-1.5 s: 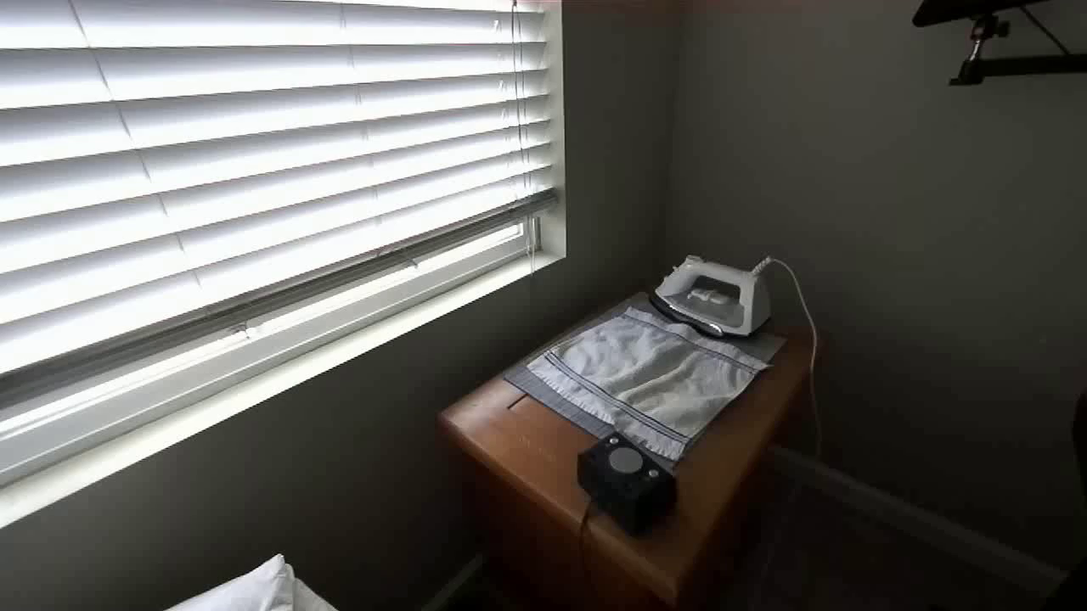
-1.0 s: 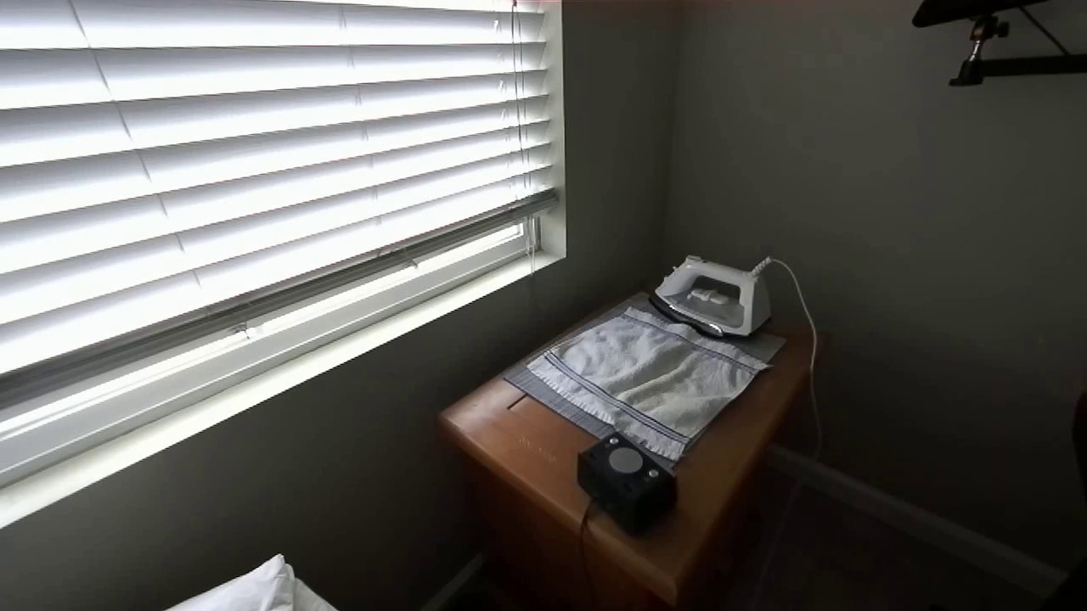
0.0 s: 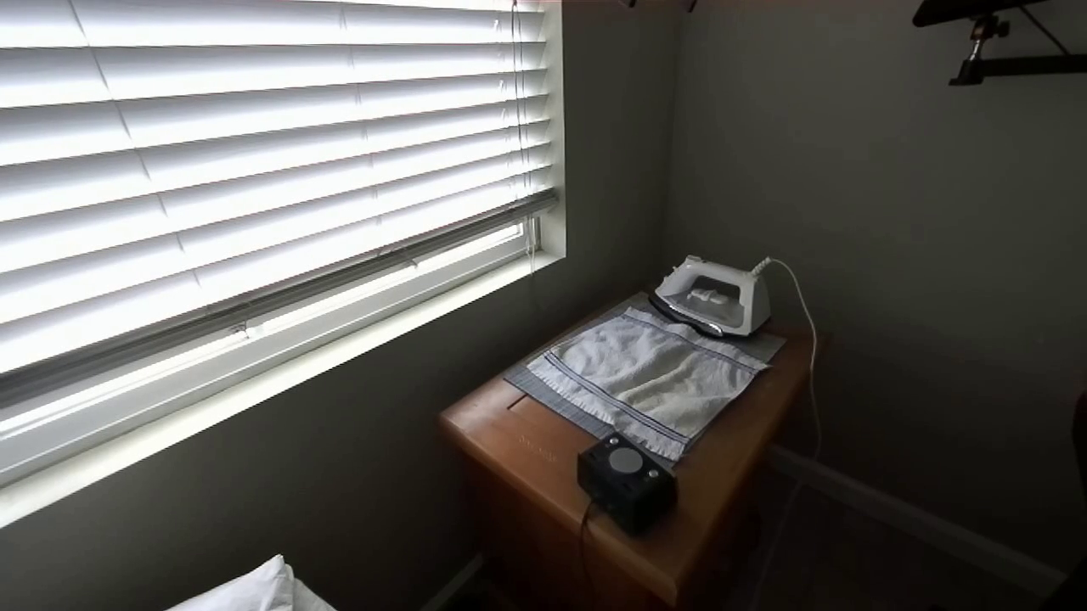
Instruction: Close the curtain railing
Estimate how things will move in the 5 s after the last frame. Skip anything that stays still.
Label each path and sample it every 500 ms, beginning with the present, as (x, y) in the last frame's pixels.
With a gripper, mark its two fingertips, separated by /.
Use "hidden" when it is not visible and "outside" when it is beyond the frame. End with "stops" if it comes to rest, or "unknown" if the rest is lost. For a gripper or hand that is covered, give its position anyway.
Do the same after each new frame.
black robot gripper: (632, 5)/(691, 10) (605, 4)/(664, 12) (578, 4)/(636, 13) (569, 3)/(628, 14) (541, 1)/(598, 6) outside outside outside outside (506, 6)/(570, 5) (512, 5)/(528, 2)

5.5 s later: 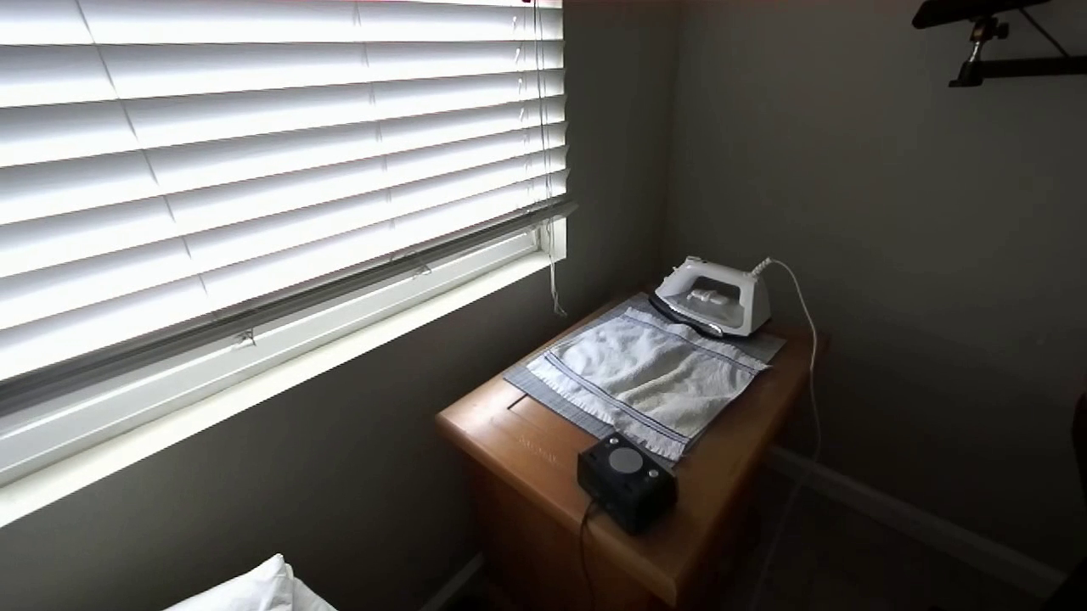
thin white pull cord: (545, 154) (536, 154) (521, 153) stops
black robot gripper: (525, 2)/(533, 0) (523, 0)/(532, 2) outside outside (516, 3)/(527, 3) (514, 3)/(523, 4) (511, 3)/(518, 5) (509, 3)/(516, 4) (504, 3)/(517, 5) (499, 3)/(518, 6) (515, 3)/(524, 7)

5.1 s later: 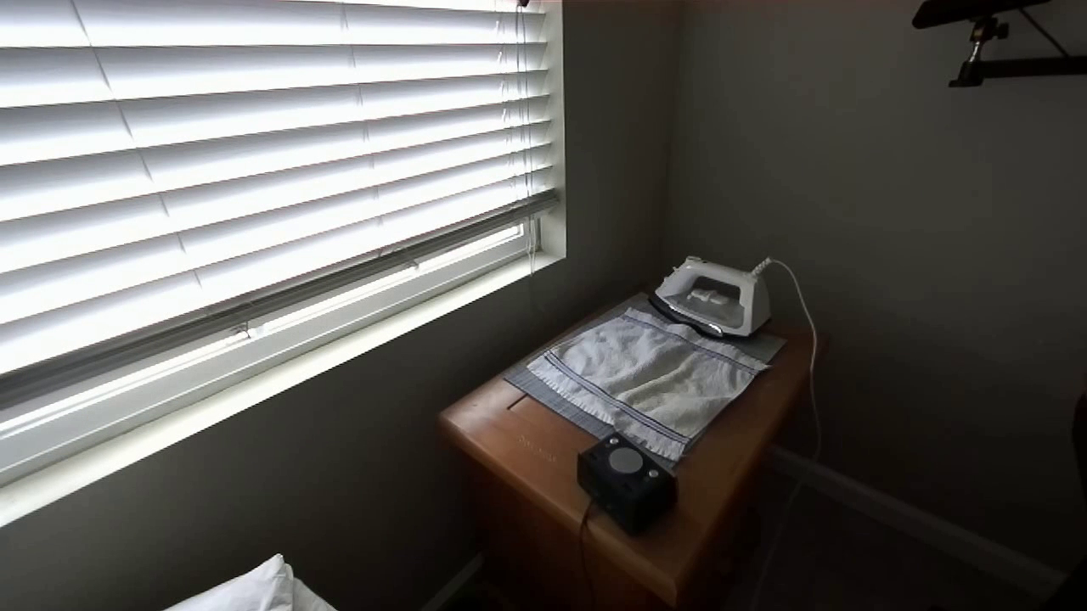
thin white pull cord: (525, 154) (528, 156) (530, 159) (533, 163) (535, 166) (541, 168) (553, 169) (565, 170) (552, 170) stops
black robot gripper: (518, 3)/(525, 7) (516, 3)/(523, 7) (522, 6)/(529, 9) (527, 9)/(534, 12) (533, 12)/(540, 15) (533, 15)/(540, 20) (543, 17)/(550, 22) (553, 19)/(560, 24) (550, 19)/(557, 24) stops

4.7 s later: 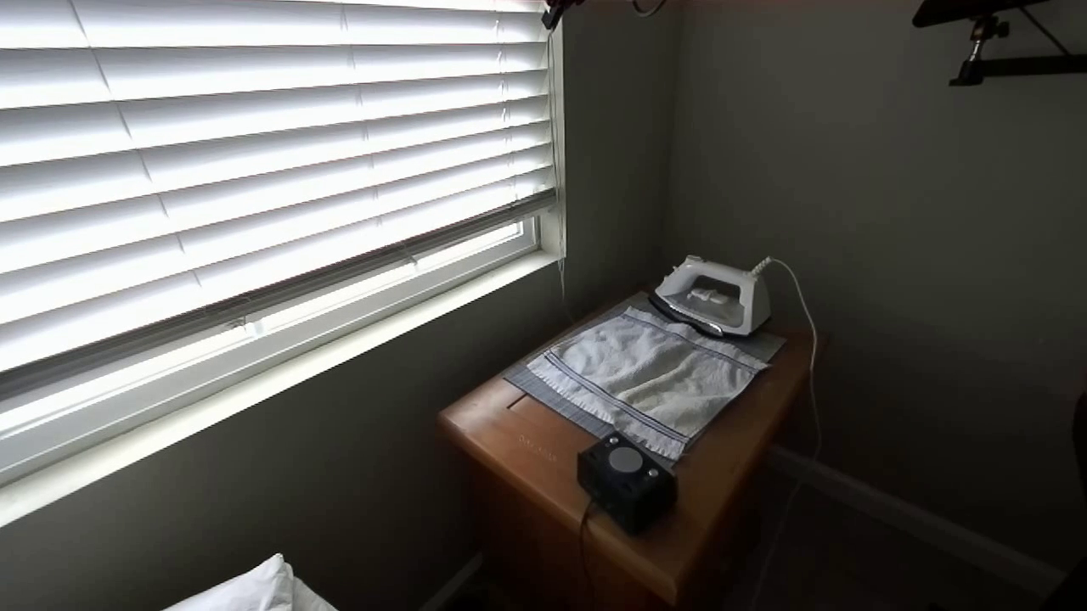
thin white pull cord: (557, 173) (546, 173) (501, 175) (401, 178) (380, 188) (364, 185) (336, 191) (323, 201) (402, 187) (457, 175) (492, 164)
black robot gripper: (545, 24)/(552, 29) (539, 23)/(546, 30) (477, 15)/(484, 20) outside outside outside outside outside outside (455, 2)/(462, 3) outside

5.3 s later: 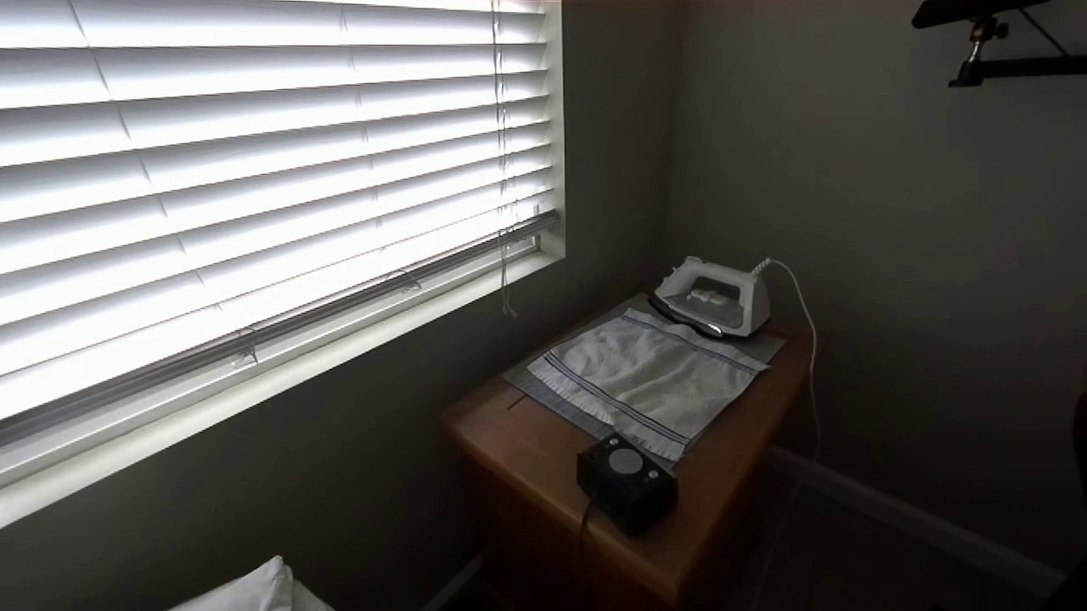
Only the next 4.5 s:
thin white pull cord: (503, 158) (532, 133) (534, 131) (546, 127) (556, 122) (516, 126) (522, 127) (539, 127) (518, 127) (528, 127)

